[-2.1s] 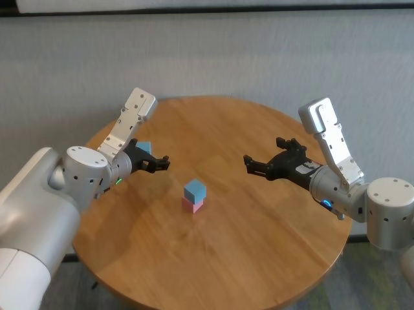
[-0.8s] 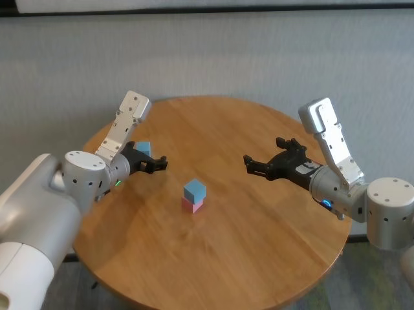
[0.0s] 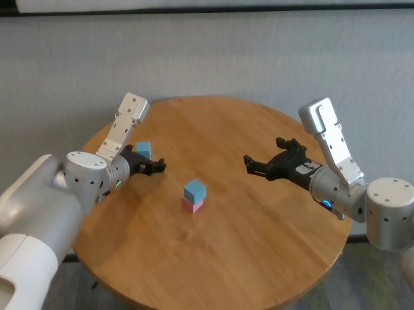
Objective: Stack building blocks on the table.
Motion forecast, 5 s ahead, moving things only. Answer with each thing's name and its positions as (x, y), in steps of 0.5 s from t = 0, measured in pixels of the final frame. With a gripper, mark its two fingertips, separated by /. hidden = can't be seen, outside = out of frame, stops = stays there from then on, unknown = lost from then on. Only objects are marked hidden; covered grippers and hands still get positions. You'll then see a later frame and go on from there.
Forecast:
light blue cube: (144, 150) (144, 150) (144, 150) (144, 150) (144, 150) (144, 150) (146, 151) (146, 151) (141, 143) (133, 130) (144, 129)
robot's left gripper: (128, 148)/(158, 160) (130, 147)/(160, 160) (128, 147)/(158, 159) (128, 146)/(157, 158) (127, 146)/(157, 158) (130, 146)/(156, 157) (134, 147)/(152, 155) (135, 148)/(148, 153) (131, 139)/(143, 145) (124, 125)/(138, 132) (129, 121)/(143, 129)

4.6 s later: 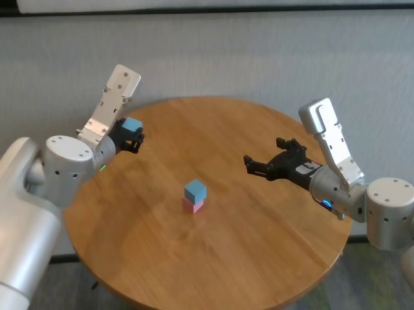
light blue cube: (132, 128) (147, 129) (159, 133) (170, 140) (181, 149) (191, 158) (199, 166) (208, 175) (205, 181) stops
robot's left gripper: (124, 123)/(137, 130) (132, 122)/(147, 131) (149, 127)/(163, 136) (161, 129)/(176, 138) (172, 139)/(187, 148) (182, 151)/(196, 160) (193, 159)/(207, 169) (197, 167)/(211, 176) (196, 173)/(209, 183) stops

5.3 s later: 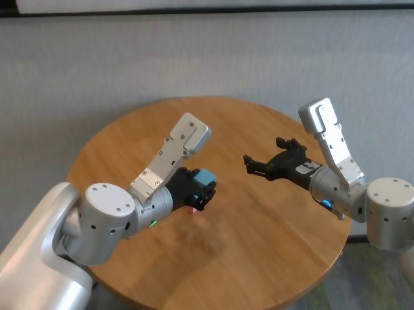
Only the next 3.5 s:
light blue cube: (204, 181) (202, 184) (201, 184) (195, 181) stops
robot's left gripper: (196, 174)/(209, 184) (194, 175)/(206, 185) (191, 176)/(204, 185) (187, 174)/(200, 183) (186, 172)/(199, 182) (183, 167)/(201, 180) (158, 140)/(186, 160) (109, 121)/(145, 142)

